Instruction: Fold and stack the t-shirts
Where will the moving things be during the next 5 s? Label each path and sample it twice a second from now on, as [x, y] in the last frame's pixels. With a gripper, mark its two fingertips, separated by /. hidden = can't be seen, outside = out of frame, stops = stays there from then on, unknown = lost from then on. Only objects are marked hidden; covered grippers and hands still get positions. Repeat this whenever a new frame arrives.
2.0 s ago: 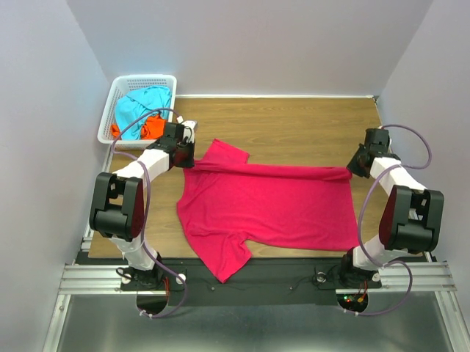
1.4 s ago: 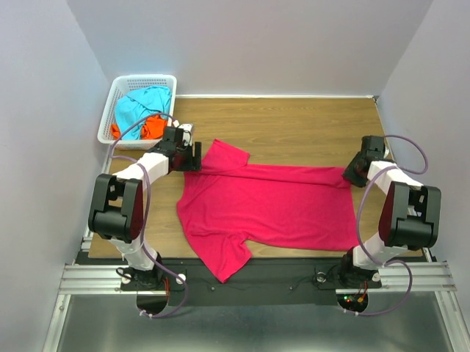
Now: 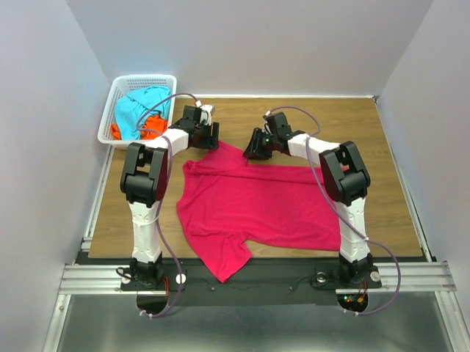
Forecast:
robot's left gripper: [206, 145]/[219, 147] [213, 145]/[218, 146] [218, 146]/[218, 146] [212, 145]/[212, 145] [209, 176]/[209, 176] [210, 195]/[210, 195] [210, 202]/[211, 202] [195, 184]/[208, 183] [197, 171]/[199, 171] [189, 171]/[191, 170] [191, 171]/[193, 170]
robot's right gripper: [243, 156]/[248, 158] [242, 154]/[245, 156] [243, 156]/[243, 156] [242, 152]/[242, 152] [241, 180]/[241, 180] [242, 184]/[242, 184] [244, 193]/[246, 193] [243, 189]/[249, 188] [225, 186]/[232, 183] [225, 193]/[231, 190] [229, 206]/[235, 203]

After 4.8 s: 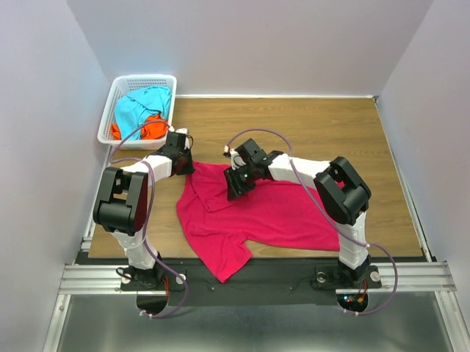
robot's left gripper: [190, 170]/[192, 170] [191, 171]/[193, 170] [192, 170]/[193, 170] [192, 169]/[193, 169] [192, 169]/[194, 169] [190, 163]/[193, 163] [192, 153]/[198, 152] [199, 170]/[204, 169] [195, 169]/[200, 168] [187, 160]/[201, 158] [193, 171]/[208, 173]
robot's right gripper: [228, 200]/[233, 198] [233, 211]/[239, 207] [239, 222]/[245, 218] [216, 198]/[222, 194] [210, 218]/[215, 214] [237, 221]/[242, 217] [320, 164]/[329, 167] [333, 171]/[341, 175] [342, 177]/[350, 181] [305, 165]/[313, 166] [288, 168]/[296, 169]

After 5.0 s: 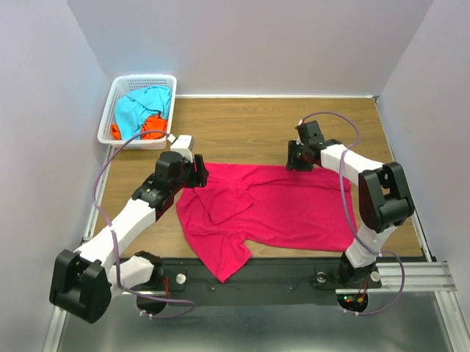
pink t-shirt: [264, 211] [264, 211] [264, 211] [264, 211] [264, 212] [264, 212] [264, 212] [264, 212] [267, 203] [273, 180] [274, 177]
robot's left gripper: [193, 172]/[208, 173] [179, 171]/[202, 172] [178, 169]/[201, 169] [179, 169]/[202, 170] [185, 171]/[208, 172] [186, 170]/[208, 171] [190, 166]/[211, 166] [196, 163]/[210, 161] [196, 159]/[207, 156] [205, 135]/[216, 132] [195, 120]/[209, 117]
robot's right gripper: [288, 168]/[296, 169] [283, 175]/[291, 175] [288, 186]/[296, 186] [292, 193]/[300, 194] [319, 181]/[326, 183] [329, 191]/[335, 194] [331, 183]/[337, 186] [332, 170]/[337, 172] [342, 163]/[345, 165] [343, 140]/[347, 142] [350, 133]/[358, 138]

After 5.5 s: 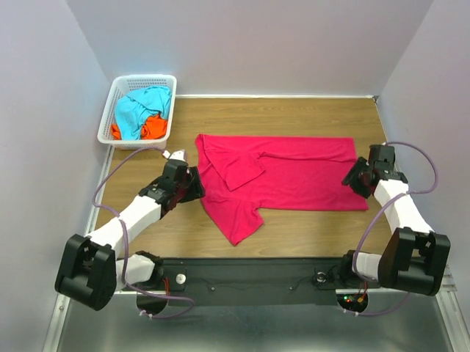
pink t-shirt: [274, 177] [274, 177] [274, 177] [274, 177] [274, 177] [275, 179] [275, 175] [275, 170] [275, 168] stops
robot's left gripper: [189, 193]/[204, 190] [194, 197]/[203, 196] [196, 197]/[205, 196] [200, 197]/[202, 196] [201, 197]/[201, 197] [200, 198]/[200, 198] [198, 187]/[198, 187] [199, 180]/[199, 180] [200, 176]/[200, 176] [198, 176]/[198, 176] [199, 173]/[199, 173]
robot's right gripper: [345, 183]/[355, 189] [346, 191]/[356, 198] [348, 193]/[357, 200] [349, 202]/[357, 209] [356, 207]/[363, 214] [360, 209]/[360, 209] [362, 201]/[362, 201] [363, 187]/[363, 187] [361, 181]/[361, 181] [359, 176]/[359, 176] [356, 175]/[356, 175]

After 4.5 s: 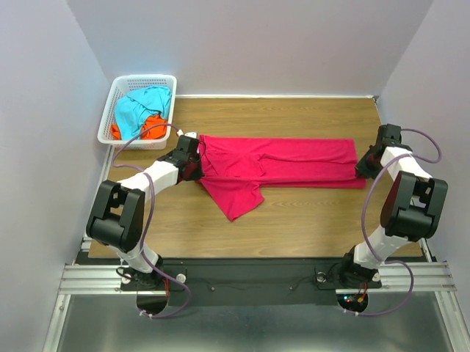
robot's left gripper: [198, 175]/[198, 175] [199, 173]/[199, 173] [190, 170]/[208, 168] [197, 174]/[217, 172] [215, 204]/[231, 204] [230, 206]/[236, 206] [231, 205]/[231, 205] [226, 168]/[226, 168] [232, 147]/[232, 147] [237, 141]/[237, 141] [233, 133]/[242, 138]
robot's right gripper: [359, 176]/[359, 176] [355, 176]/[355, 176] [351, 169]/[358, 174] [301, 158]/[311, 161] [264, 189]/[271, 190] [257, 193]/[264, 194] [257, 194]/[257, 194] [251, 166]/[251, 166] [254, 162]/[254, 162] [259, 160]/[259, 160] [259, 154]/[262, 155]

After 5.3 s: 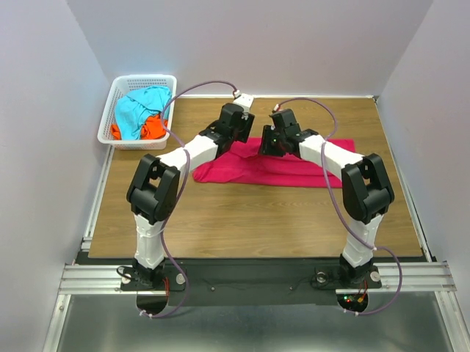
robot's left gripper: [229, 125]/[244, 130] [208, 143]/[212, 143] [209, 167]/[209, 167] [210, 168]/[210, 168] [210, 168]/[210, 168] [207, 173]/[207, 173] [205, 176]/[205, 176] stops
robot's right gripper: [259, 152]/[266, 153] [238, 149]/[243, 147] [235, 166]/[239, 164] [256, 147]/[261, 146] [273, 139]/[277, 139] [314, 160]/[318, 161] [284, 178]/[288, 179] [284, 164]/[288, 165] [293, 153]/[297, 154] [286, 179]/[290, 179] [283, 167]/[286, 167]

